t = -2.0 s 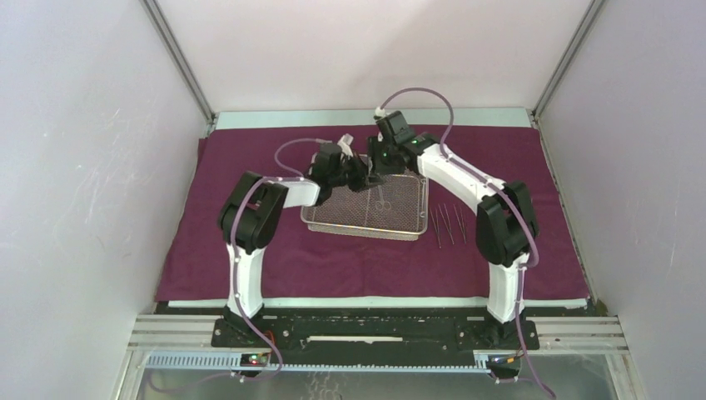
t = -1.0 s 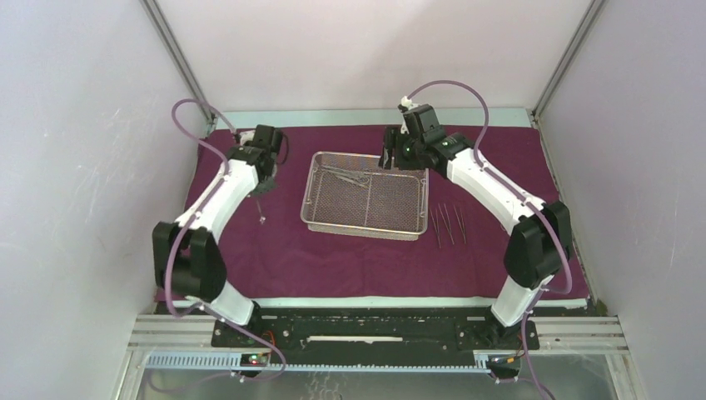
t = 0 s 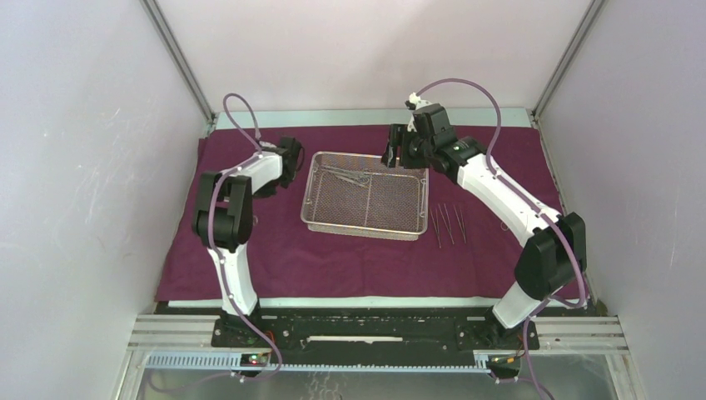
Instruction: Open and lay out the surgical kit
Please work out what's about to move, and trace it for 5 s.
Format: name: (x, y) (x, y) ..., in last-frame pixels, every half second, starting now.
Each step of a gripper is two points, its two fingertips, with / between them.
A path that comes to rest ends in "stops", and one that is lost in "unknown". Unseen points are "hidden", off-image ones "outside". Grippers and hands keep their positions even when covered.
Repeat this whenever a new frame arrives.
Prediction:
longer steel surgical scissors: (350, 173) (350, 173) (350, 173) (350, 173) (350, 173) (350, 173) (350, 177) (351, 181) (353, 185) (356, 188) (363, 192)
long steel scalpel handle: (351, 180) (351, 180) (351, 180) (351, 180) (351, 180) (351, 180) (348, 184) (344, 190) stops
left gripper: (250, 200)/(255, 200) (249, 207)/(255, 207) (255, 196)/(273, 192) (263, 180)/(296, 171) (274, 191)/(311, 177) (284, 206)/(324, 187) (287, 209)/(328, 191) (290, 212)/(330, 193) (290, 212)/(330, 193) (290, 212)/(330, 193) (291, 200)/(331, 180)
right gripper: (383, 164)/(392, 167) (382, 164)/(392, 167) (378, 167)/(387, 170) (374, 172)/(382, 174) (361, 175)/(369, 177) (347, 179)/(356, 180) (349, 189)/(358, 189) (352, 201)/(362, 200) (353, 197)/(363, 195) (353, 190)/(364, 187) (359, 190)/(368, 188)

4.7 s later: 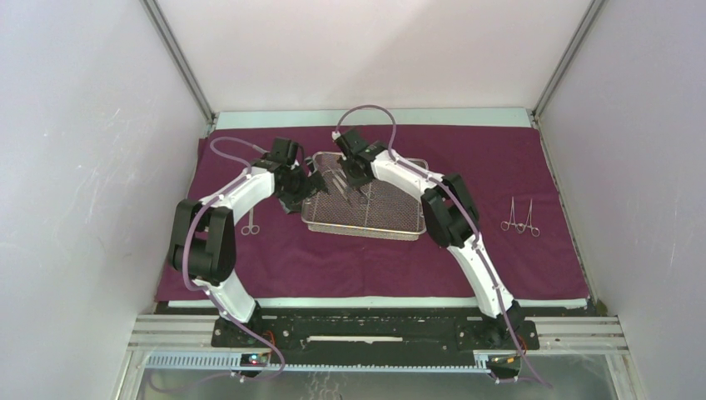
longer steel surgical scissors: (356, 189) (366, 194) (375, 198) (378, 200) (379, 201) (373, 202) (368, 203) (365, 204) (365, 204) (368, 202) (370, 202)
left gripper: (290, 212)/(330, 193) (292, 195)/(332, 173) (296, 179)/(337, 155) (323, 181)/(356, 162) (343, 183)/(369, 168) (342, 188)/(365, 173) (341, 192)/(362, 177) (338, 190)/(359, 176) (338, 189)/(360, 176) (342, 191)/(365, 178) (347, 194)/(368, 182)
right gripper: (353, 188)/(364, 185) (362, 191)/(370, 189) (371, 195)/(376, 193) (374, 196)/(379, 196) (376, 199)/(380, 199) (370, 204)/(375, 203) (365, 208)/(370, 207) (362, 209)/(369, 208) (363, 210)/(370, 209) (368, 208)/(373, 208) (370, 205)/(374, 206)

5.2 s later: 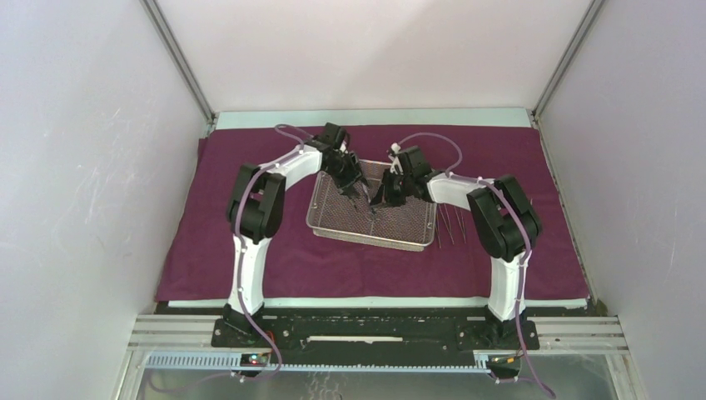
longer steel surgical scissors: (371, 202) (372, 203) (372, 203) (373, 203) (374, 201) (384, 190) (378, 180) (365, 172) (358, 171) (354, 176) (349, 182)
left gripper: (350, 197)/(368, 185) (354, 198)/(369, 188) (355, 199)/(370, 191) (355, 200)/(369, 192) (354, 199)/(369, 191) (347, 179)/(374, 168) (346, 166)/(370, 153) (346, 158)/(363, 144) (345, 160)/(358, 148) (345, 167)/(353, 161) (344, 172)/(348, 168)
right gripper: (370, 203)/(374, 206) (368, 198)/(373, 201) (371, 198)/(375, 201) (368, 202)/(374, 202) (369, 201)/(375, 200) (381, 187)/(386, 188) (376, 175)/(380, 177) (363, 163)/(367, 166) (355, 161)/(359, 164) (351, 166)/(355, 169) (346, 168)/(354, 173)

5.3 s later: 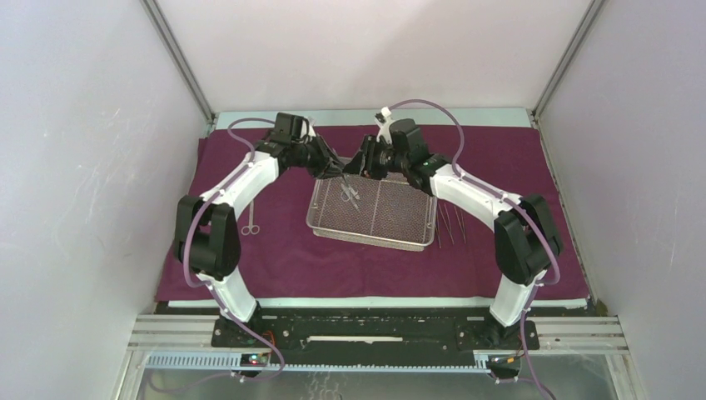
longer steel surgical scissors: (345, 187) (320, 194) (286, 205) (268, 213) (276, 216) (274, 220) stops
left gripper: (340, 177)/(343, 173) (315, 186)/(319, 183) (282, 197)/(286, 195) (265, 205)/(269, 204) (273, 210)/(278, 210) (271, 213)/(276, 213) (268, 215)/(273, 215) (259, 203)/(277, 201) (251, 187)/(285, 180) (257, 185)/(299, 170) (269, 193)/(310, 176)
right gripper: (342, 169)/(360, 176) (354, 164)/(373, 172) (370, 156)/(391, 165) (381, 151)/(402, 160) (382, 151)/(404, 160) (382, 151)/(404, 160) (382, 151)/(404, 160) (382, 151)/(404, 161) (378, 154)/(397, 162) (362, 164)/(374, 167) (351, 176)/(362, 176)

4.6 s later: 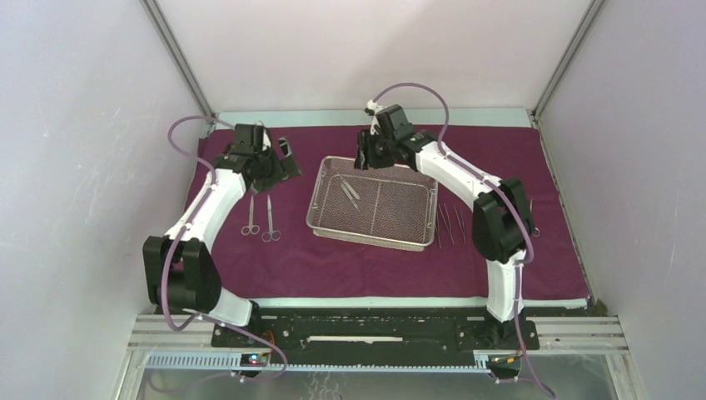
left gripper: (260, 191)/(301, 175) (273, 194)/(314, 177) (282, 196)/(324, 179) (283, 198)/(325, 180) (284, 199)/(325, 181) (282, 198)/(323, 179) (279, 196)/(321, 177) (278, 197)/(319, 176) (283, 201)/(324, 181) (301, 200)/(338, 179) (324, 188)/(354, 171)
right gripper: (355, 167)/(365, 169) (350, 179)/(360, 179) (345, 190)/(356, 187) (347, 191)/(358, 189) (350, 193)/(361, 191) (344, 195)/(356, 192) (342, 198)/(353, 195) (343, 203)/(353, 200) (343, 203)/(351, 201) (348, 201)/(353, 201) (356, 197)/(360, 197)

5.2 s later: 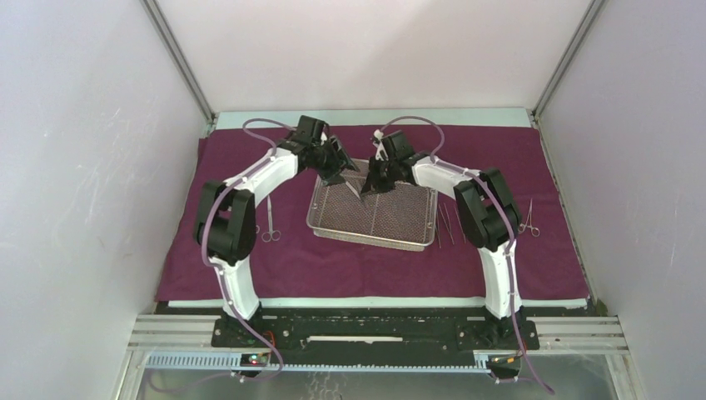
long steel scalpel handle: (359, 196) (359, 193) (357, 190) (356, 188) (356, 185) (357, 179) (357, 176) (345, 175) (305, 183) (277, 208) (283, 219)
left gripper: (332, 185)/(360, 170) (339, 180)/(356, 171) (345, 182)/(357, 176) (348, 182)/(356, 177) (351, 177)/(355, 174) (353, 168)/(358, 166) (357, 162)/(362, 159) (347, 158)/(352, 155) (303, 166)/(308, 163) (270, 190)/(274, 189) (278, 201)/(283, 201)
right gripper: (360, 193)/(363, 193) (359, 191)/(362, 192) (359, 188)/(362, 189) (356, 187)/(360, 188) (355, 183)/(363, 186) (356, 177)/(369, 181) (356, 181)/(374, 184) (355, 181)/(374, 184) (364, 178)/(383, 182) (377, 178)/(393, 181) (389, 175)/(399, 177)

